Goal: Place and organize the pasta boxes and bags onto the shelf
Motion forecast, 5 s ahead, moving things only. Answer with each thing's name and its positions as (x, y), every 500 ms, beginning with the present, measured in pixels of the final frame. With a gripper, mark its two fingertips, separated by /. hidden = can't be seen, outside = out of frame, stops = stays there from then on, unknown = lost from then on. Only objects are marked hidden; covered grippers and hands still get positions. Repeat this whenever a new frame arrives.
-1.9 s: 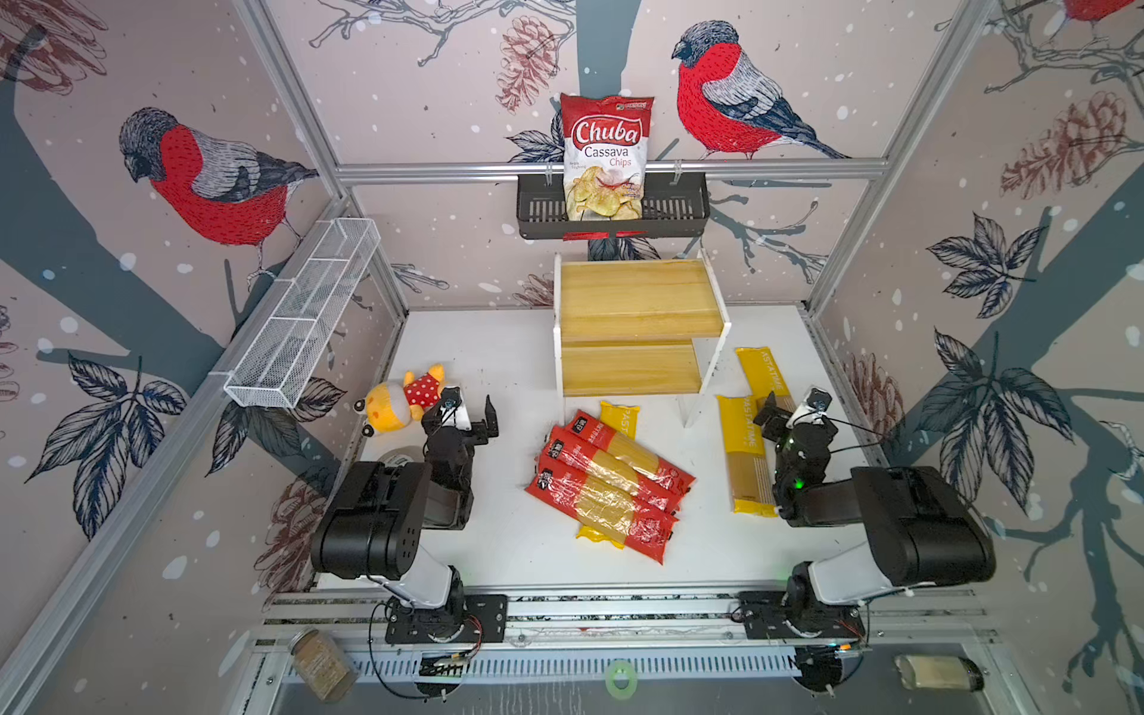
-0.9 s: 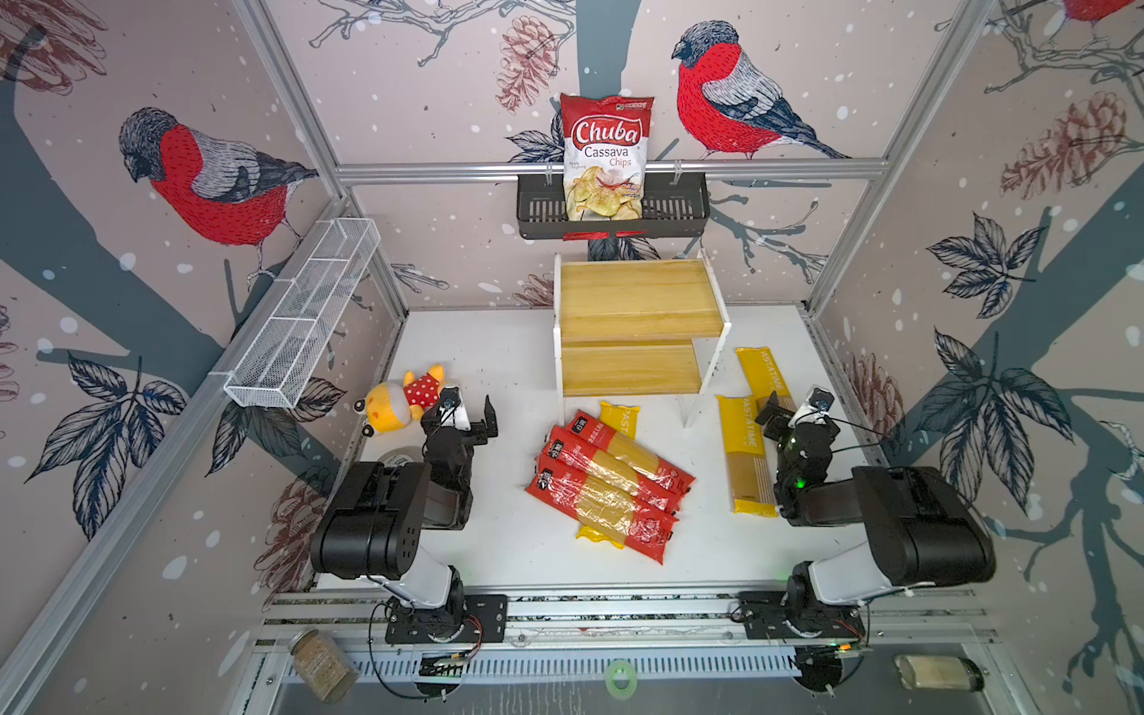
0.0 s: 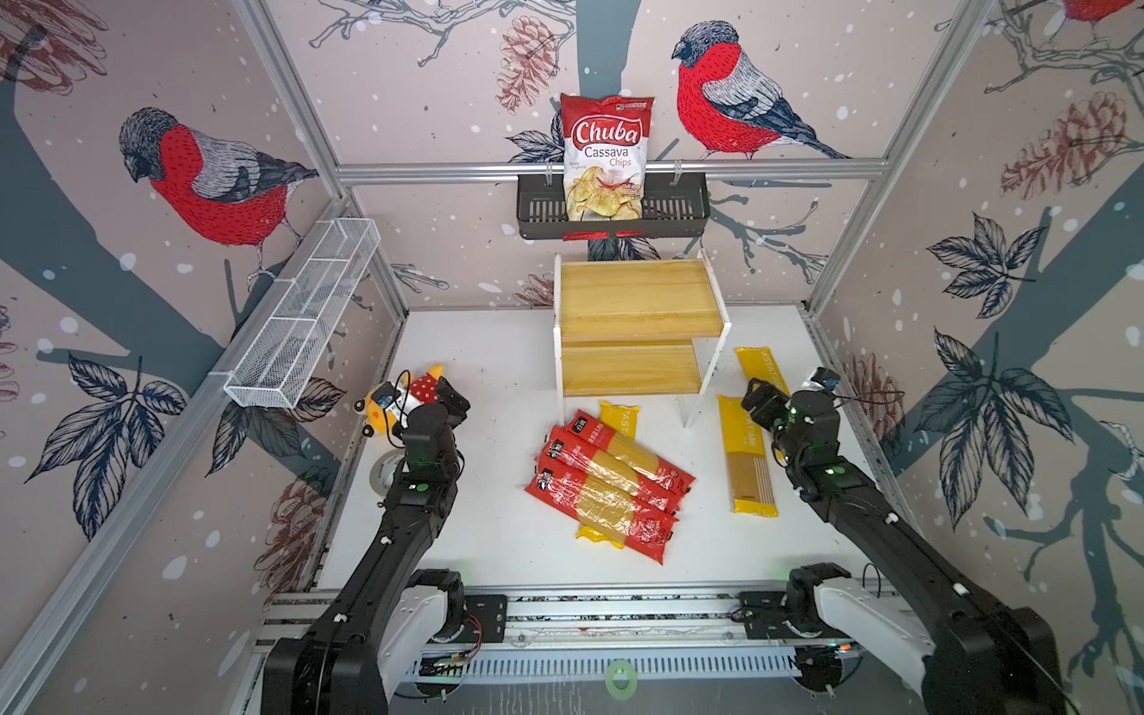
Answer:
red spaghetti bag: (599, 511) (599, 511) (599, 511) (599, 511) (595, 513) (590, 520) (583, 522) (606, 493) (610, 470) (611, 459) (606, 435)
left gripper: (404, 381)/(441, 377) (511, 423)/(520, 442) (538, 465)/(542, 481) (543, 482)/(543, 495) (551, 481)/(551, 493) (552, 488)/(551, 499) (552, 486)/(551, 497) (544, 436)/(544, 459) (538, 421)/(534, 444) (534, 413)/(530, 438) (529, 403)/(533, 424)
right gripper: (751, 379)/(786, 383) (645, 466)/(648, 455) (600, 488)/(606, 471) (588, 488)/(596, 469) (581, 484)/(592, 467) (583, 506)/(592, 486) (577, 506)/(586, 488) (596, 487)/(605, 470) (606, 471)/(607, 452) (608, 466)/(603, 446) (608, 451)/(599, 429)

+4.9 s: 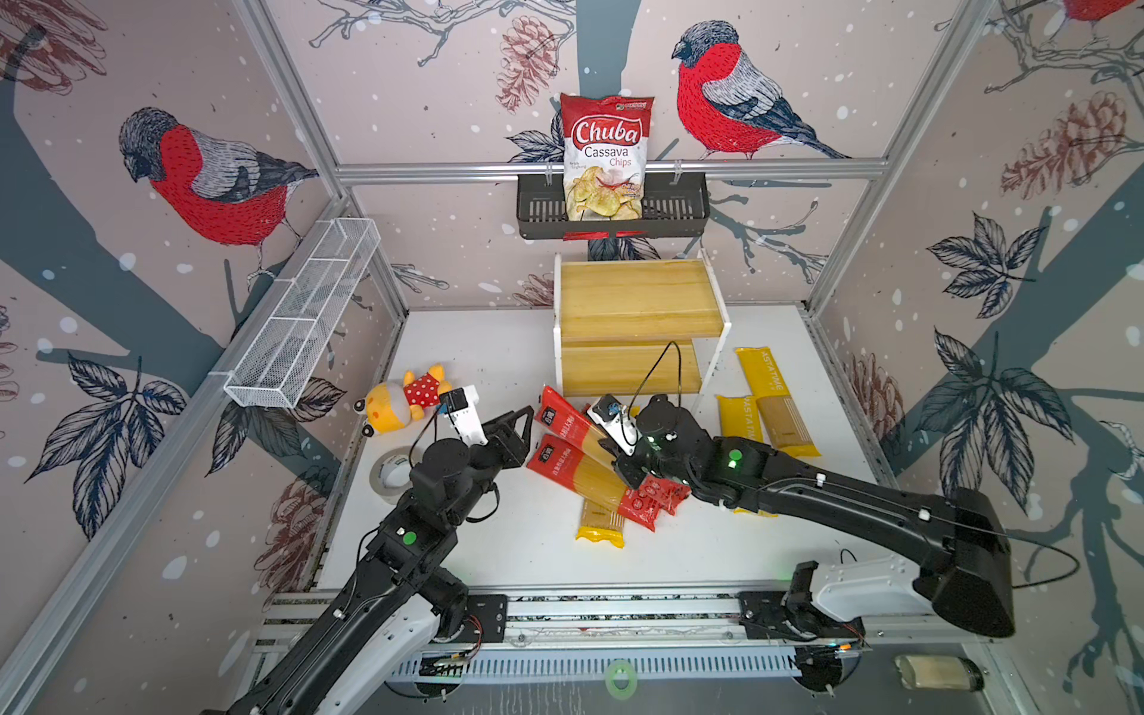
red spaghetti bag: (611, 450) (590, 394) (593, 350) (608, 322) (618, 310) (618, 310) (614, 312) (610, 312) (608, 312) (606, 314) (591, 302)
left gripper: (531, 408)/(527, 434) (524, 389)/(549, 395) (537, 369)/(566, 373) (555, 358)/(582, 362) (575, 355)/(591, 359) (598, 358)/(607, 361) (605, 356)/(614, 360) (604, 353)/(613, 357) (602, 350)/(611, 353) (599, 346)/(608, 348) (557, 335)/(565, 339)
right gripper: (610, 463)/(601, 442) (604, 416)/(595, 396) (607, 370)/(598, 353) (619, 335)/(612, 320) (628, 313)/(624, 300) (627, 307)/(623, 296) (623, 310)/(619, 300) (627, 316)/(623, 305) (628, 326)/(624, 314) (612, 346)/(608, 335) (597, 335)/(591, 324)

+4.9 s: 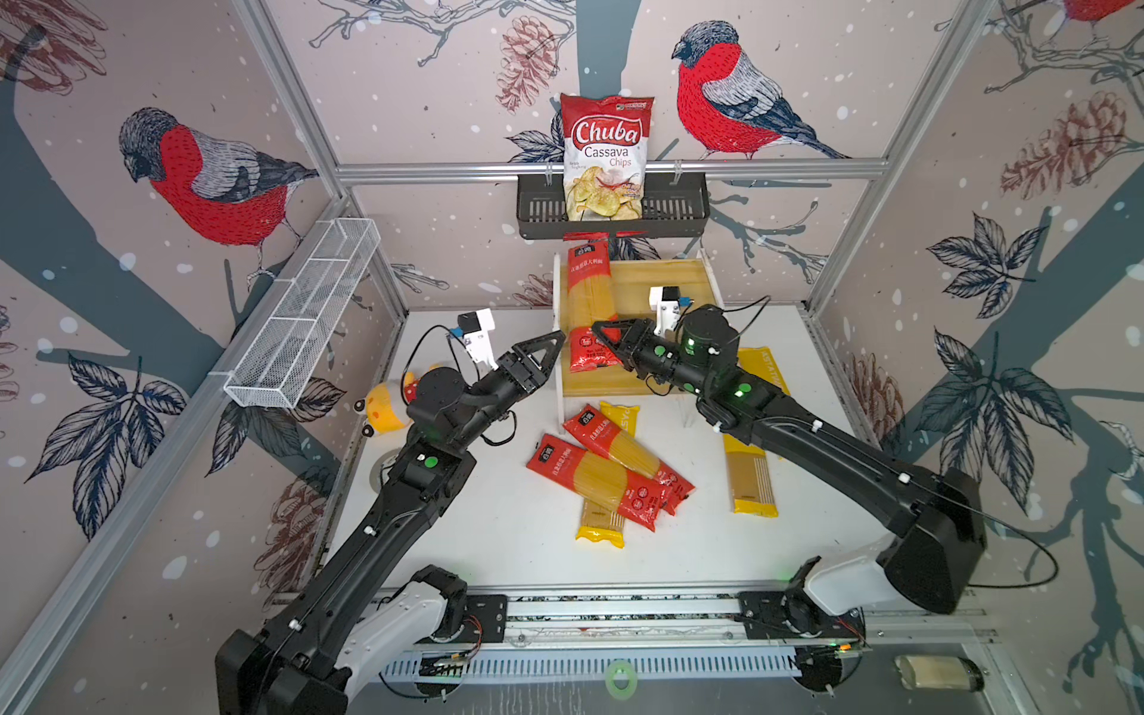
red spaghetti bag: (597, 479) (597, 479) (597, 479) (597, 479) (597, 479) (597, 479) (594, 481) (581, 488) (578, 491) (568, 493) (559, 494)
left gripper: (558, 332)/(565, 336) (556, 345)/(564, 348) (555, 357)/(562, 361) (555, 377)/(562, 380) (558, 408)/(565, 411) (564, 456)/(575, 460) (567, 492)/(581, 496) (560, 481)/(571, 485) (555, 485)/(566, 491) (550, 486)/(560, 492) (544, 485)/(553, 491)
right gripper: (597, 334)/(592, 324) (596, 336)/(590, 325) (594, 337)/(589, 326) (599, 350)/(594, 339) (613, 379)/(610, 368) (635, 434)/(632, 424) (645, 484)/(645, 474) (614, 512)/(618, 499) (605, 510)/(610, 497) (584, 510)/(589, 499) (565, 508)/(570, 497)

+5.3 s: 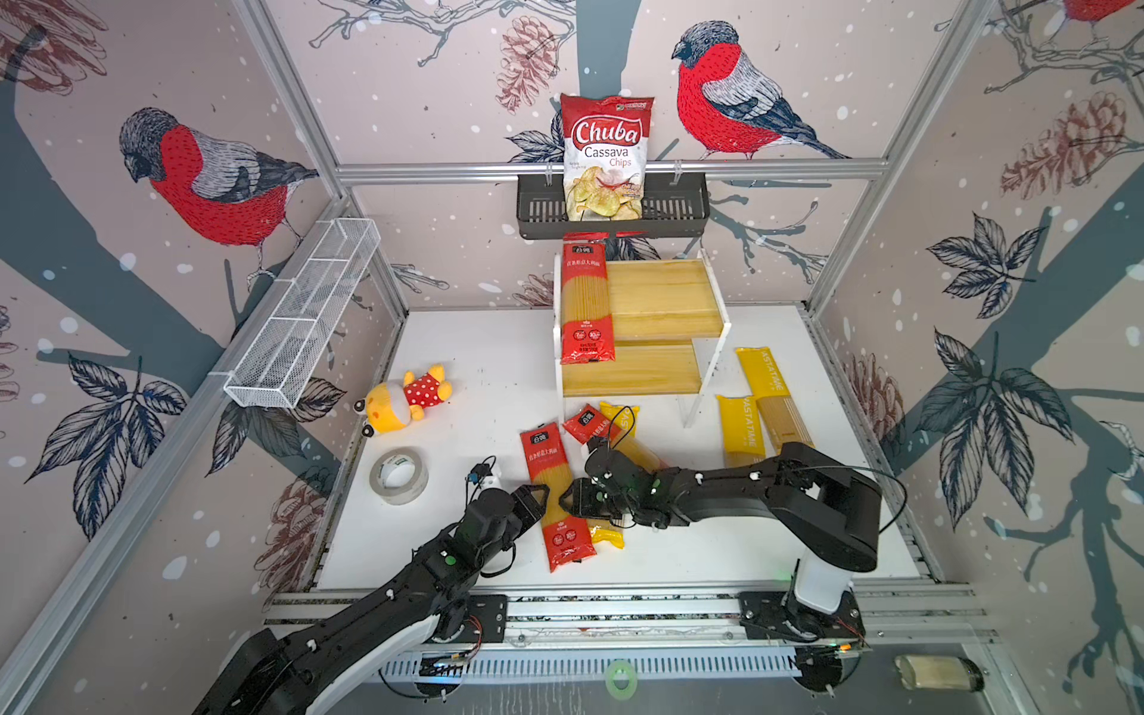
red spaghetti bag: (556, 495) (556, 495) (554, 499) (560, 481) (549, 442) (547, 411) (542, 408) (542, 390) (548, 376) (561, 365) (591, 335)
left gripper: (542, 483)/(549, 488) (538, 472)/(547, 475) (524, 427)/(531, 438) (520, 413)/(527, 422) (522, 425)/(529, 430) (525, 415)/(537, 421) (537, 398)/(545, 402) (539, 379)/(546, 383) (542, 363)/(549, 367) stops
right gripper: (560, 504)/(565, 493) (563, 504)/(568, 493) (558, 511)/(560, 499) (561, 495)/(558, 483) (561, 467)/(556, 454) (566, 435)/(561, 422) (567, 428)/(563, 417) (585, 437)/(583, 426) (591, 442)/(590, 433) (589, 429)/(588, 420) (608, 391)/(609, 382)

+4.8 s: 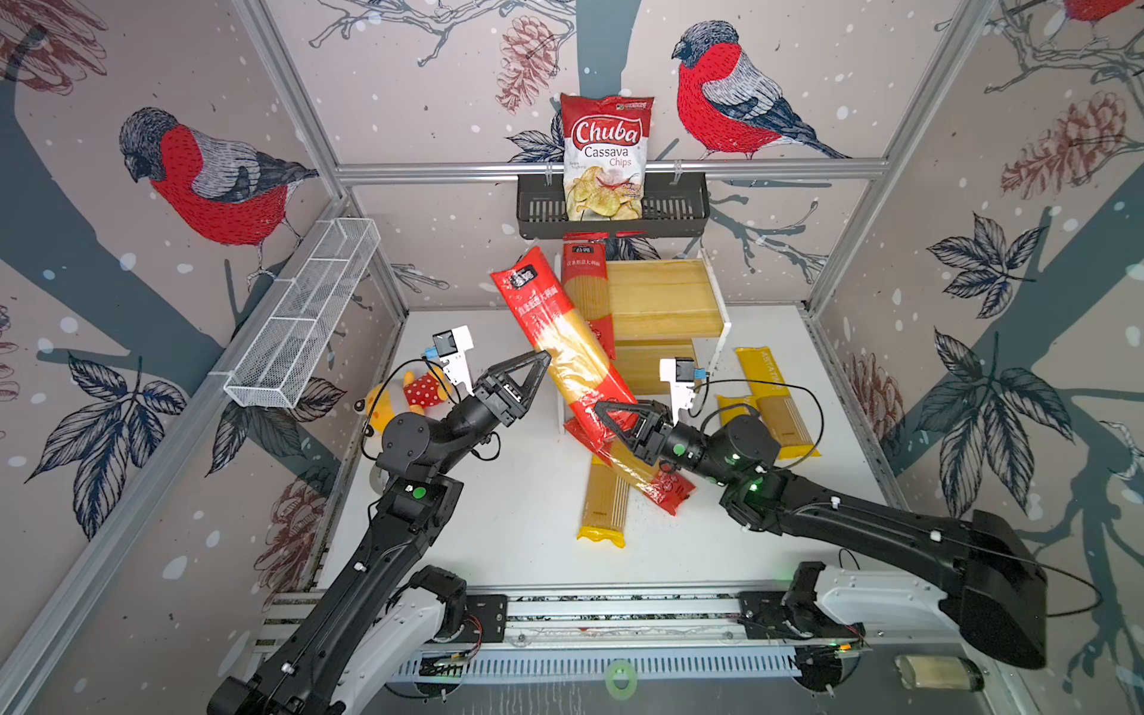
red spaghetti bag: (572, 352) (629, 301) (644, 288) stops
left gripper: (543, 350)/(551, 356) (543, 381)/(552, 385) (546, 396)/(554, 400) (549, 400)/(558, 403) (553, 404)/(562, 408) (555, 412)/(566, 416) (570, 448)/(588, 454) (582, 479)/(600, 481) (582, 478)/(595, 479) (581, 472)/(593, 474) (588, 479)/(600, 482)
right gripper: (595, 411)/(595, 402) (632, 350)/(636, 341) (638, 326)/(645, 317) (635, 330)/(642, 322) (632, 335)/(639, 329) (637, 344)/(644, 338) (633, 407)/(641, 401) (651, 453)/(654, 444) (636, 478)/(636, 468) (620, 492)/(620, 482) (636, 487)/(637, 476)

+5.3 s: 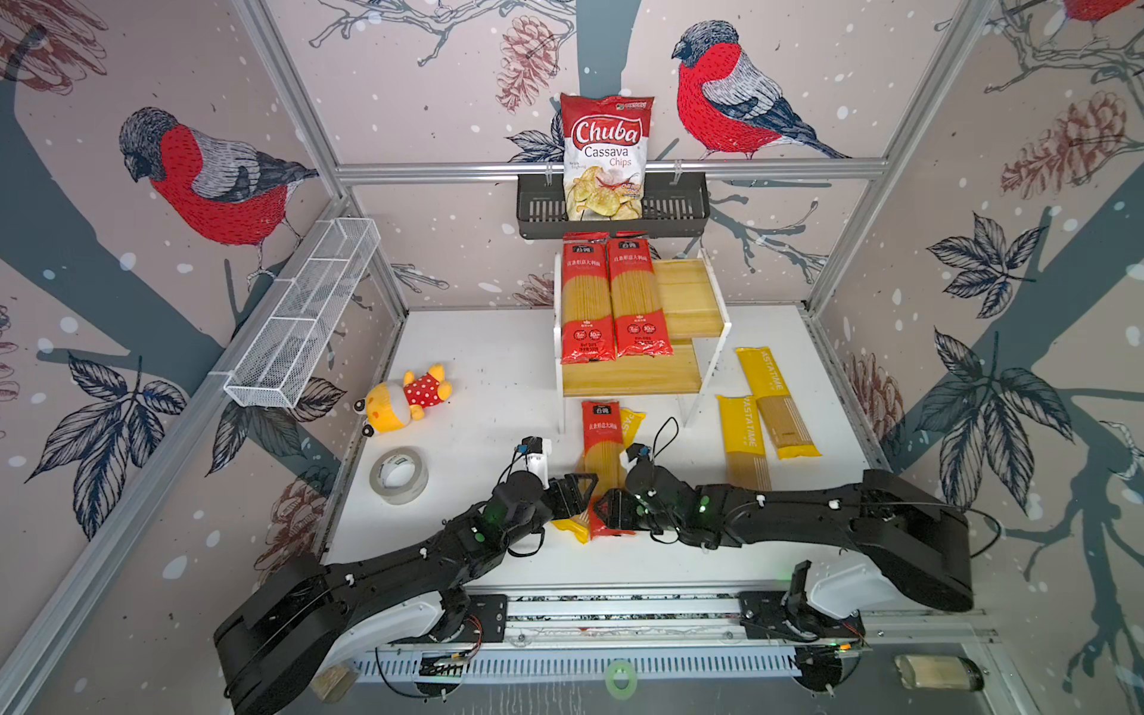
red spaghetti bag: (606, 468) (605, 469) (606, 470) (607, 472) (605, 475) (581, 487) (558, 486) (543, 468) (537, 449) (527, 425) (515, 400)
left gripper: (588, 474)/(599, 477) (587, 478)/(597, 483) (588, 481)/(597, 489) (587, 478)/(596, 485) (582, 469)/(591, 472) (563, 458)/(571, 462) (549, 447)/(556, 451) (540, 433)/(547, 436) (534, 415)/(541, 419) (527, 393)/(534, 397) (515, 372)/(522, 375)
right gripper: (595, 511)/(597, 500) (605, 492)/(607, 483) (611, 479)/(613, 471) (606, 485)/(608, 478) (606, 489)/(608, 482) (583, 501)/(583, 494) (561, 500)/(561, 493) (549, 484)/(549, 477) stops

